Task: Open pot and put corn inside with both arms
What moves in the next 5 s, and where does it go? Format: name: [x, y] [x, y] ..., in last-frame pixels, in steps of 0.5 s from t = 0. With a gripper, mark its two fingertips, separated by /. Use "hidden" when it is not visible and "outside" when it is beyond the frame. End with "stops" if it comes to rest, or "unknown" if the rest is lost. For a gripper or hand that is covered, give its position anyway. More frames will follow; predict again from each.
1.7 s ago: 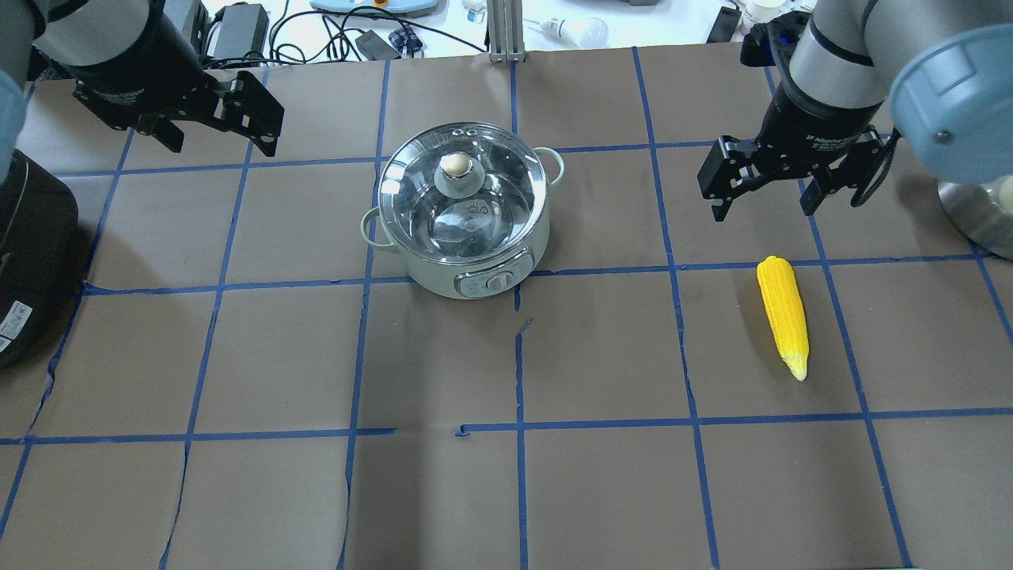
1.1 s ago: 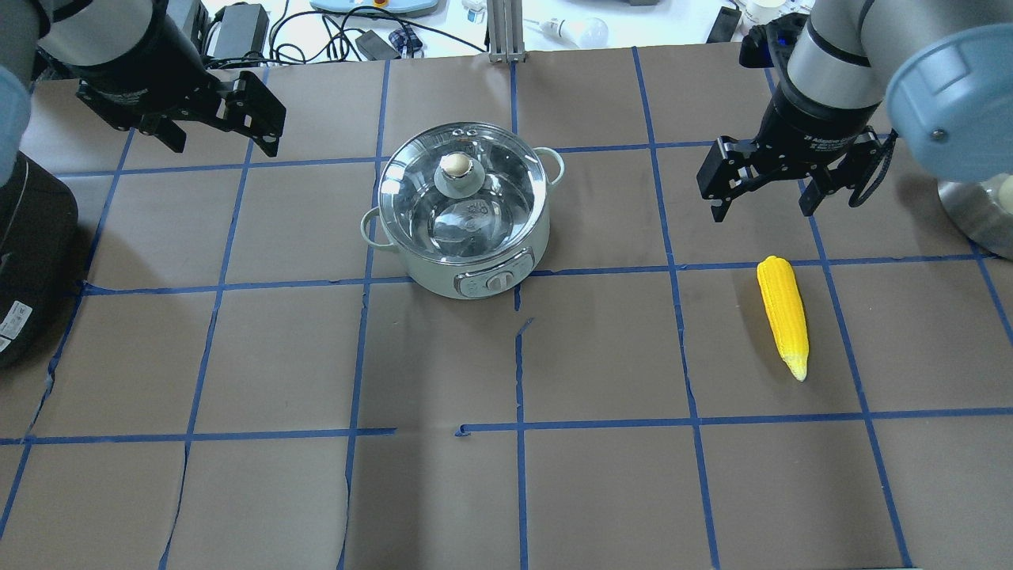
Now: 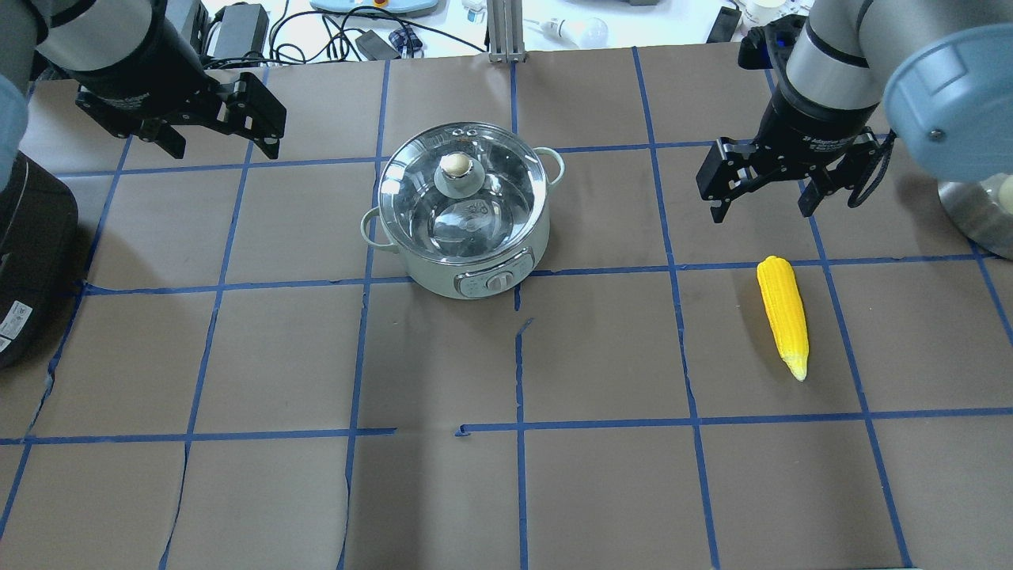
glass pot lid: [464, 192] [464, 192] [464, 192] [464, 192] [464, 192] [464, 192] [464, 192] [464, 192] [464, 192] [465, 192] [453, 172]
yellow corn cob: [783, 317] [783, 317] [783, 317] [783, 317] [783, 317] [783, 317] [783, 317] [783, 316] [779, 313] [780, 297] [757, 247]
robot's left gripper: [189, 153]/[275, 153] [193, 156]/[279, 156] [225, 148]/[306, 141] [326, 117]/[398, 103] [383, 134]/[451, 127] [417, 161]/[480, 155] [435, 166]/[496, 160] [431, 174]/[490, 169] [440, 176]/[485, 172] [443, 174]/[480, 171] [439, 160]/[472, 156]
robot's right gripper: [719, 215]/[799, 210] [719, 215]/[799, 210] [720, 215]/[801, 209] [728, 220]/[806, 216] [754, 227]/[826, 229] [751, 267]/[815, 271] [745, 288]/[806, 290] [746, 294]/[805, 296] [754, 297]/[795, 298] [763, 275]/[791, 277] [750, 217]/[779, 221]

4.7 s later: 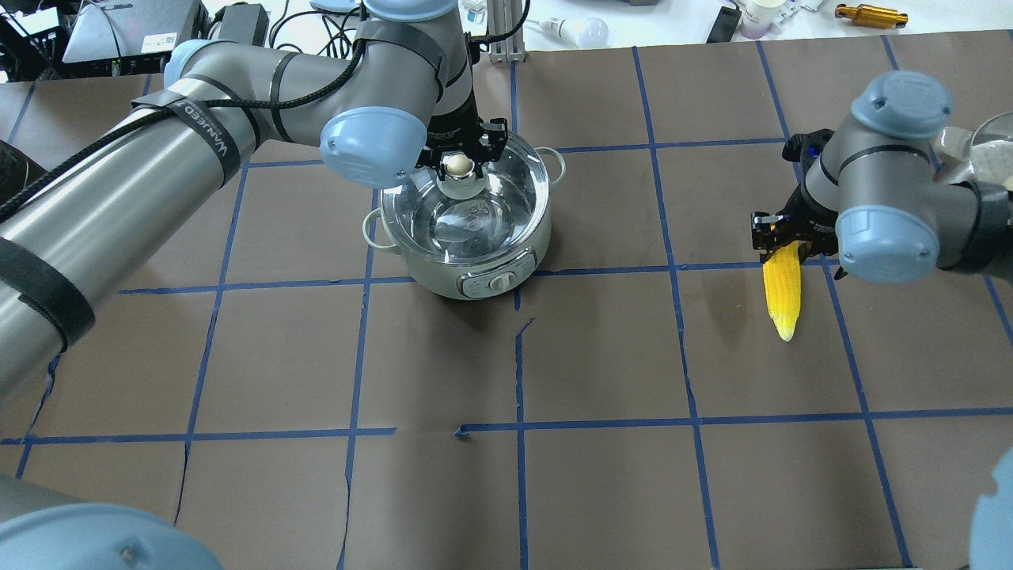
glass pot lid: [465, 193] [445, 157] [324, 121] [213, 122] [191, 165] [211, 214] [218, 245] [211, 255] [210, 261] stops
yellow corn cob: [782, 285] [740, 221] [624, 180] [525, 175] [482, 178] [474, 194] [468, 205] stops
robot's left gripper: [445, 175]/[478, 172] [420, 136]/[454, 130] [295, 98]/[333, 91] [168, 102]/[206, 95] [171, 166]/[202, 164] [201, 210]/[229, 211] [194, 229]/[222, 228] [187, 239]/[216, 238] [187, 245]/[215, 244] [175, 248]/[210, 248] [177, 216]/[218, 217]
robot's right gripper: [765, 256]/[794, 259] [725, 188]/[749, 192] [618, 151]/[643, 155] [506, 144]/[529, 146] [466, 155]/[489, 154] [459, 165]/[481, 165] [441, 172]/[500, 172] [494, 145]/[561, 148] [630, 127]/[702, 132] [716, 166]/[796, 170] [718, 183]/[803, 187]

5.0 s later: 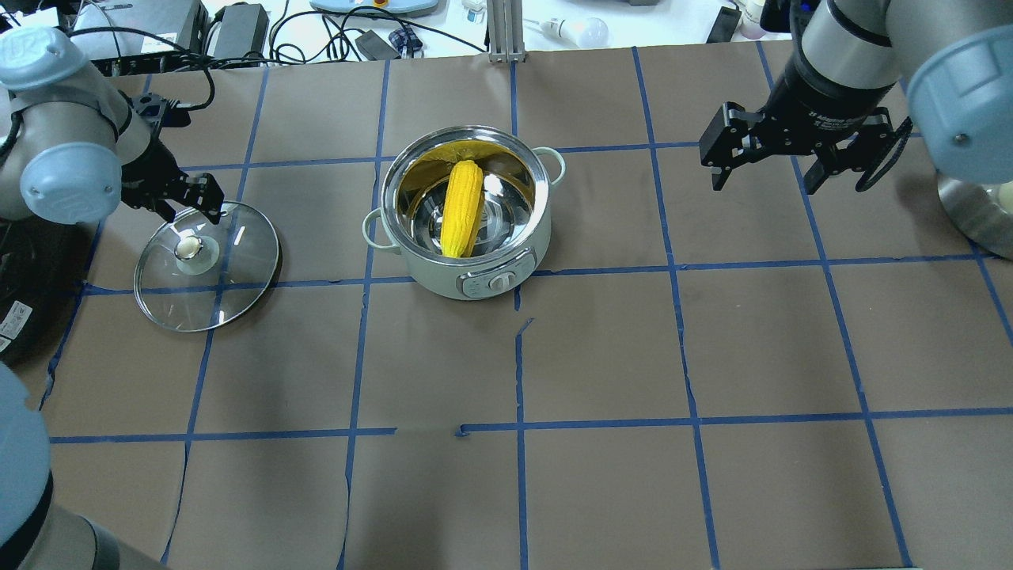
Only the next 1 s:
robot's left gripper: [175, 219]/[217, 220] [208, 160]/[258, 159] [233, 150]/[307, 147]

